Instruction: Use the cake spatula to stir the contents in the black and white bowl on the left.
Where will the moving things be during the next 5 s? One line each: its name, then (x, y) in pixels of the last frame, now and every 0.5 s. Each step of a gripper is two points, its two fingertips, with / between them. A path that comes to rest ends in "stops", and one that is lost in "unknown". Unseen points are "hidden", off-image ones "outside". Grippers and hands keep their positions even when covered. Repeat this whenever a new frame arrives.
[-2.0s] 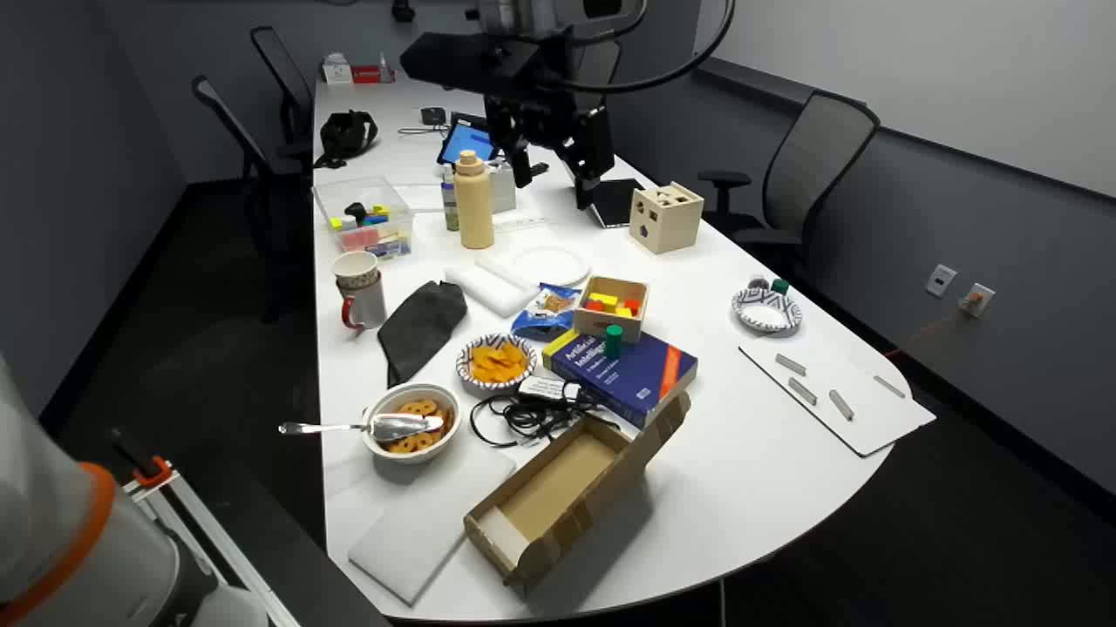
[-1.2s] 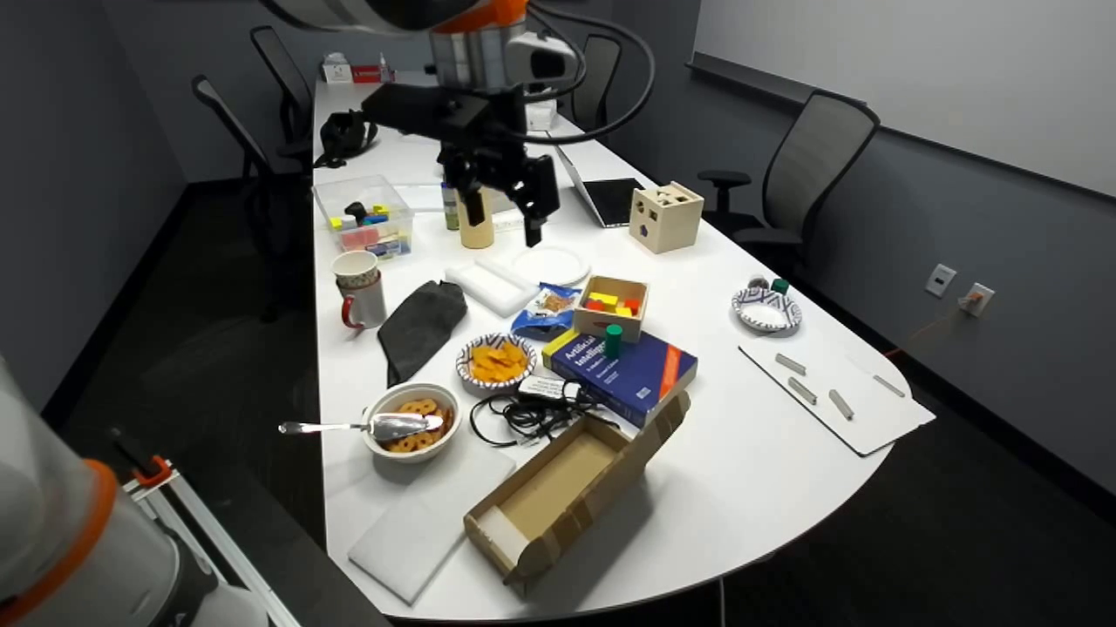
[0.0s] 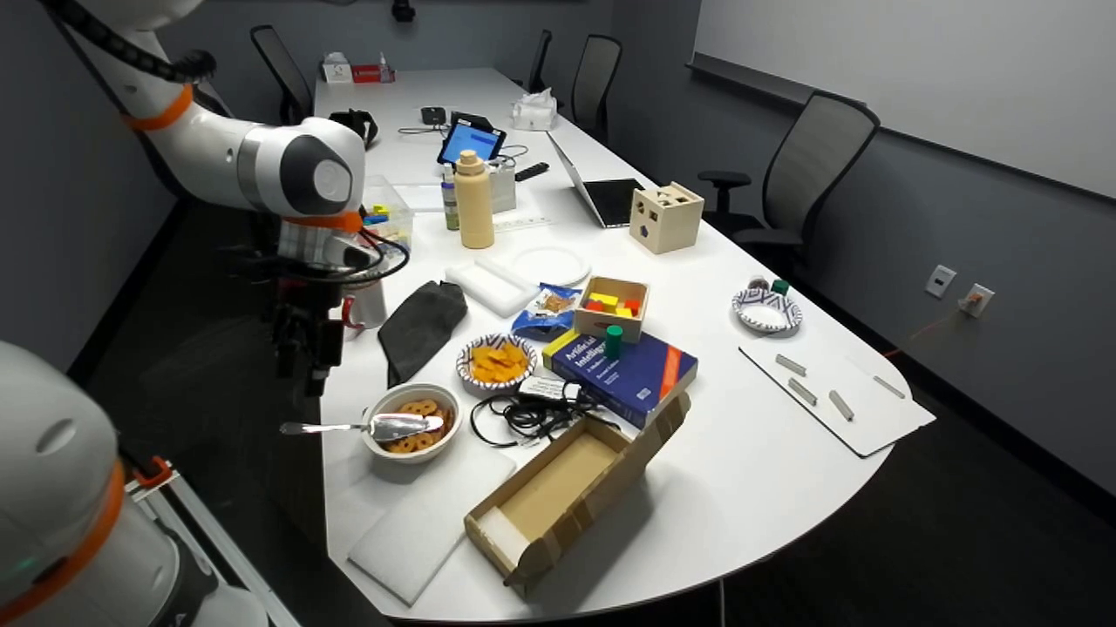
silver cake spatula: (370, 425) (370, 425) (370, 425) (370, 425) (370, 425) (370, 425) (367, 425) (369, 407) (380, 366) (401, 313) (422, 305)
gripper: (316, 393)/(287, 377) (316, 415)/(290, 402) (318, 422)/(293, 415) (318, 425)/(293, 423) (326, 436)/(302, 436) (317, 448)/(300, 448) (308, 453)/(305, 453) (306, 442)/(305, 442) (311, 392)/(310, 392) (350, 322)/(349, 321) (365, 314)/(364, 313)

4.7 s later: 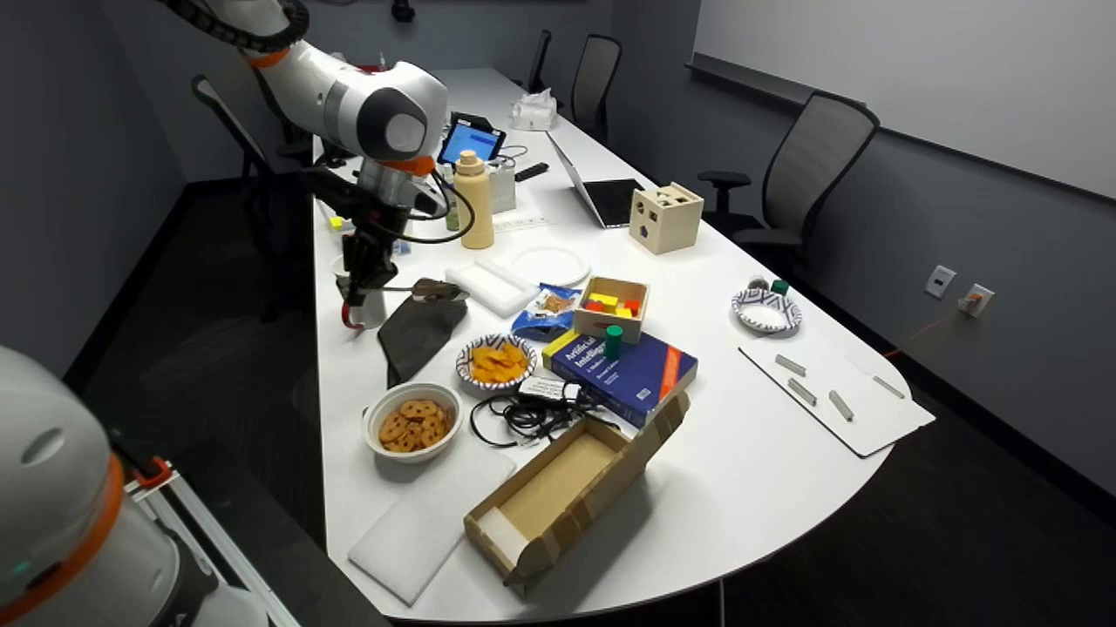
silver cake spatula: (410, 289) (433, 318) (451, 341) (449, 344) (452, 354) (464, 347) (451, 342) (437, 345) (443, 357) (462, 358) (460, 354)
black and white patterned bowl of orange chips: (497, 364) (497, 364) (497, 364) (497, 364) (494, 368) (493, 369) (491, 366) (476, 371) (479, 380) stops
gripper: (356, 305)/(355, 304) (374, 331)/(373, 330) (392, 346)/(391, 345) (386, 346)/(386, 345) (393, 353)/(392, 351) (410, 348)/(410, 347) (397, 346)/(397, 344) (374, 342)/(374, 340) (379, 353)/(379, 351) (413, 356)/(413, 355) (391, 346)/(391, 344)

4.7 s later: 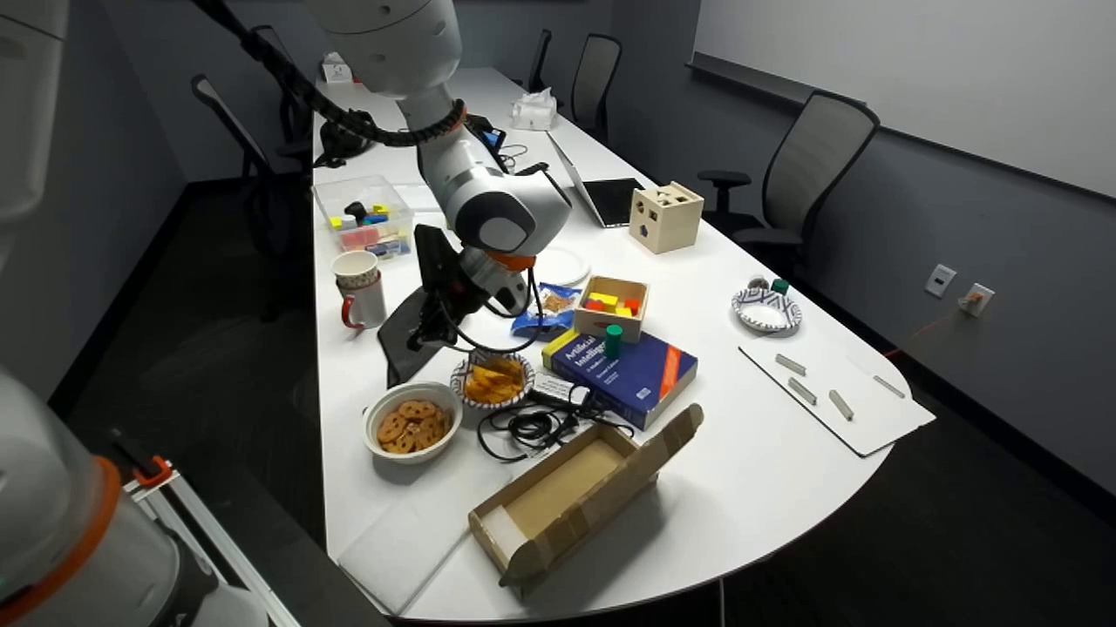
silver cake spatula: (471, 354) (450, 355) (428, 357) (434, 354) (443, 350) (439, 346) (429, 348) (433, 360) (448, 359) (433, 337) (424, 319)
black and white patterned bowl of orange chips: (492, 381) (475, 385) (459, 388) (466, 384) (476, 379) (477, 377) (470, 382) (475, 397) (486, 400) (487, 393) (486, 390)
white bowl of pretzels: (413, 425) (406, 432) (399, 440) stops
gripper: (412, 350)/(412, 349) (373, 342)/(373, 340) (362, 343)/(362, 342) (381, 352)/(381, 350) (404, 348)/(404, 347) (377, 332)/(378, 331) (366, 323)/(367, 321) (364, 338)/(364, 336) (390, 347)/(391, 345) (369, 323)/(369, 322) (364, 318)/(364, 317)

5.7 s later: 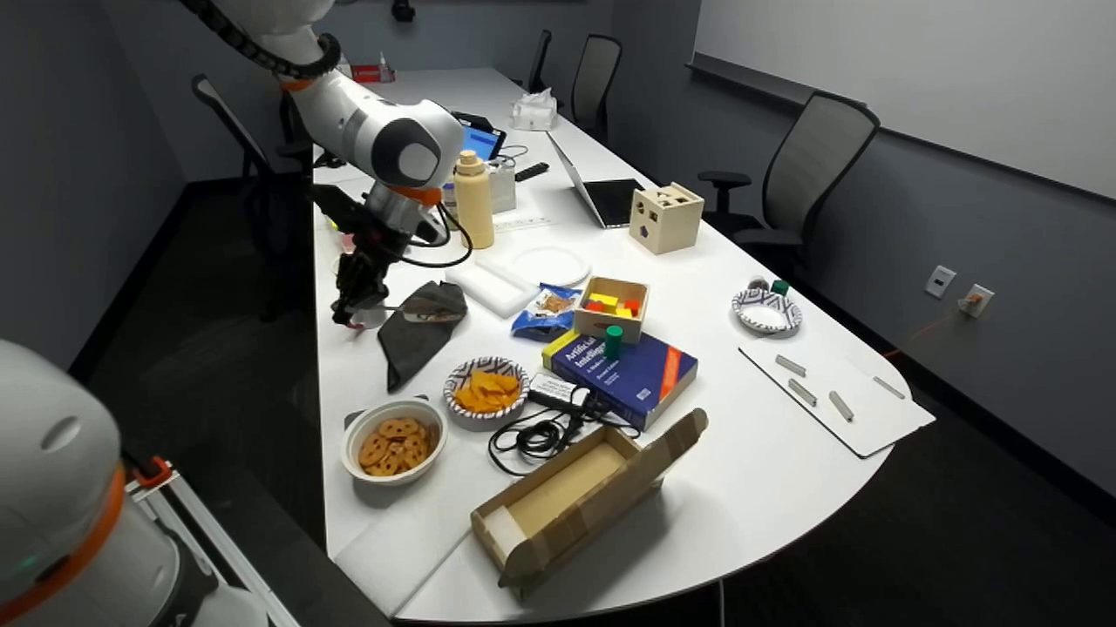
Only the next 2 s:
silver cake spatula: (401, 312) (420, 348) (436, 376) (453, 393) (466, 406)
gripper: (342, 323)/(341, 322) (357, 372)/(356, 372) (371, 411)/(369, 411) (402, 425)/(401, 425) (419, 427)/(410, 427)

